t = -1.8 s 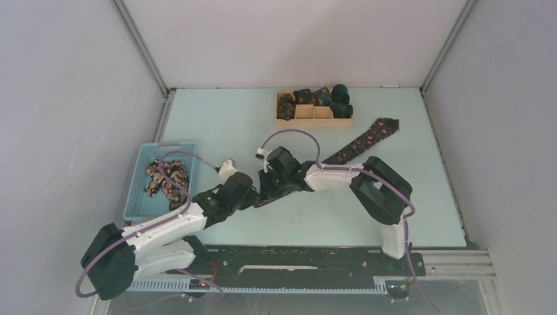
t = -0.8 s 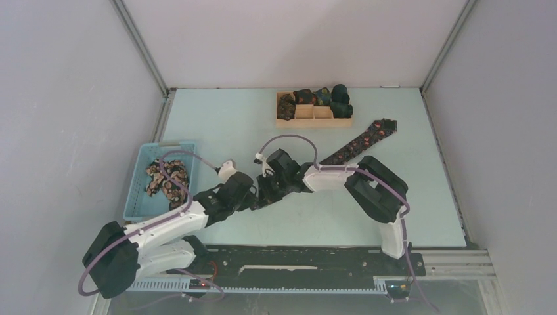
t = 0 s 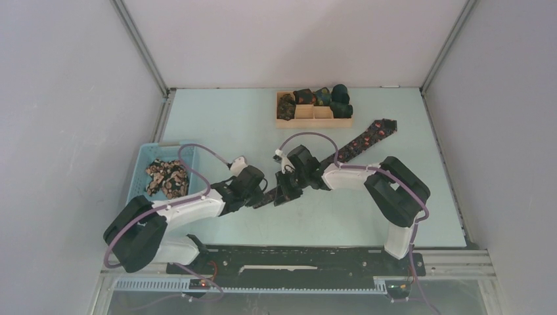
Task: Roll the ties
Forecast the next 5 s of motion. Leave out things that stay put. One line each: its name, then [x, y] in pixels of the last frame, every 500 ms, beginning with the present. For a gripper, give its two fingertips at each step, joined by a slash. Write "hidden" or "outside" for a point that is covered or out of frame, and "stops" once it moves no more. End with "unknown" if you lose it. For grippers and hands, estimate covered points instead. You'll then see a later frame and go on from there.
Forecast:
robot's left gripper: [263, 194]/[263, 194] [262, 194]/[270, 190] [262, 195]/[265, 194] [263, 195]/[263, 195] [263, 194]/[263, 194] [246, 191]/[254, 188] [241, 202]/[252, 197] [247, 204]/[255, 200] [252, 201]/[257, 199] [255, 200]/[255, 200] [254, 197]/[254, 197]
robot's right gripper: [275, 204]/[275, 204] [272, 201]/[274, 201] [269, 196]/[271, 195] [267, 194]/[270, 194] [266, 198]/[267, 197] [266, 197]/[267, 197] [266, 197]/[267, 197] [266, 197]/[267, 197] [266, 197]/[267, 197] [267, 197]/[270, 196] [264, 190]/[265, 189]

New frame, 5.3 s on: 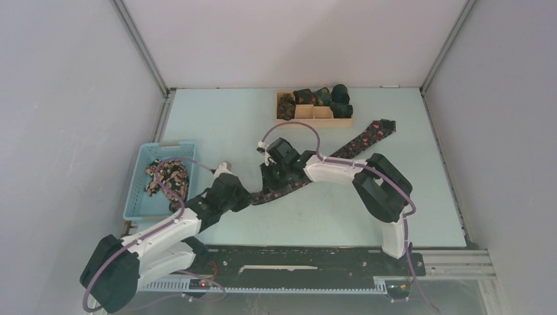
robot's left gripper: [254, 197]/[254, 197] [253, 197]/[253, 197] [255, 198]/[255, 198] [250, 201]/[250, 201] [248, 201]/[248, 201] [249, 199]/[249, 199] [252, 199]/[252, 199] [255, 200]/[255, 200] [257, 199]/[263, 197] stops
robot's right gripper: [263, 194]/[264, 194] [262, 200]/[262, 199] [259, 203]/[259, 203] [259, 201]/[259, 201] [255, 202]/[255, 202] [251, 206]/[251, 206] [254, 205]/[254, 205] [260, 199]/[260, 199] [269, 197]/[269, 197] [269, 195]/[269, 195] [265, 195]/[266, 194]

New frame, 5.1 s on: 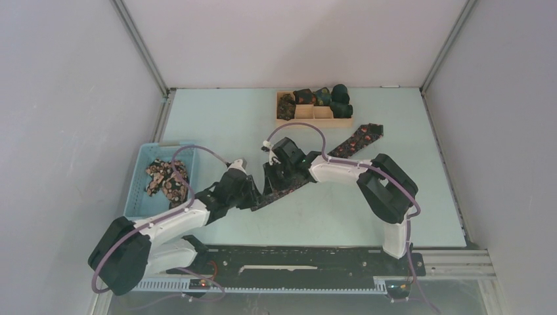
robot's left gripper: [257, 199]/[263, 198] [259, 198]/[260, 198] [258, 195]/[262, 195] [244, 197]/[258, 195] [244, 204]/[255, 201] [246, 205]/[254, 200] [251, 202]/[254, 201] [252, 199]/[252, 199] [247, 195]/[247, 195] stops
robot's right gripper: [264, 195]/[266, 194] [261, 195]/[263, 194] [261, 199]/[263, 199] [262, 199]/[263, 199] [263, 200]/[264, 199] [263, 200]/[264, 200] [263, 200]/[264, 199] [257, 196]/[263, 195] [254, 198]/[255, 198] stops

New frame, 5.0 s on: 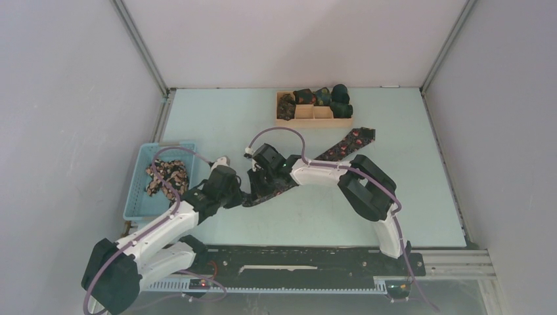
robot's left gripper: [245, 197]/[245, 197] [245, 195]/[245, 195] [245, 196]/[245, 196] [246, 196]/[246, 196] [248, 196]/[248, 196] [248, 195]/[256, 193] [246, 195]/[259, 190] [243, 192]/[258, 187] [233, 192]/[248, 186] [227, 201]/[242, 195] [227, 203]/[242, 197]
robot's right gripper: [252, 201]/[252, 201] [249, 201]/[249, 201] [246, 202]/[246, 202] [247, 202]/[247, 202] [253, 198]/[253, 198] [264, 198]/[264, 198] [263, 197]/[264, 197] [260, 196]/[263, 195] [256, 198]/[260, 197] [249, 197]/[253, 196] [252, 198]/[254, 198]

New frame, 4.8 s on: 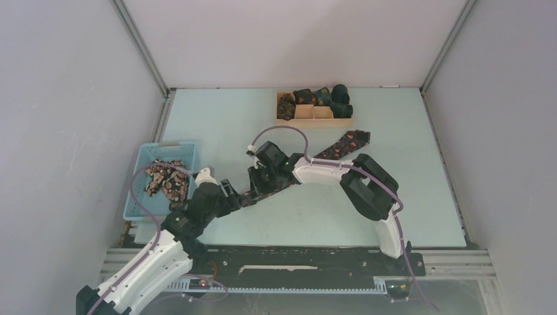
dark floral tie: [307, 169] [307, 169] [307, 169] [307, 169] [307, 169] [307, 169] [307, 169] [304, 170] [300, 171] [297, 172] [295, 173]
robot's left gripper: [227, 203]/[242, 197] [230, 204]/[244, 199] [233, 205]/[246, 200] [236, 204]/[247, 198] [239, 201]/[247, 194] [243, 198]/[246, 195] [246, 195]/[246, 195] [240, 198]/[240, 198] [237, 199]/[237, 199] [235, 200]/[235, 200] [233, 198]/[233, 198]
robot's right gripper: [251, 199]/[254, 198] [253, 197]/[254, 197] [255, 194]/[257, 194] [255, 195]/[256, 195] [255, 195]/[256, 195] [255, 195]/[256, 195] [255, 194]/[257, 193] [249, 192]/[251, 191] [246, 197]/[248, 197] [244, 201]/[245, 201] [237, 203]/[238, 203]

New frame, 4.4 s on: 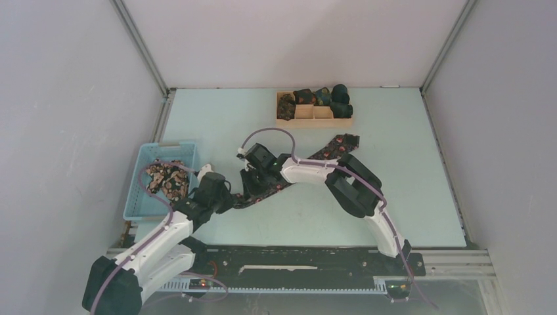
robot's left gripper: [235, 200]/[235, 200] [233, 198]/[233, 198] [234, 199]/[234, 199] [236, 199]/[236, 199] [238, 198]/[238, 198] [242, 198]/[242, 198] [245, 198]/[249, 197] [246, 198]/[253, 196] [247, 196]/[257, 193] [243, 195]/[256, 191] [236, 189]/[248, 184]
robot's right gripper: [244, 201]/[245, 201] [238, 203]/[239, 203] [237, 204]/[238, 204] [239, 205]/[239, 205] [245, 203]/[246, 203] [261, 192]/[262, 192] [269, 195]/[270, 195] [268, 194]/[269, 194] [268, 192]/[269, 192] [266, 193]/[267, 192] [253, 189]/[255, 189]

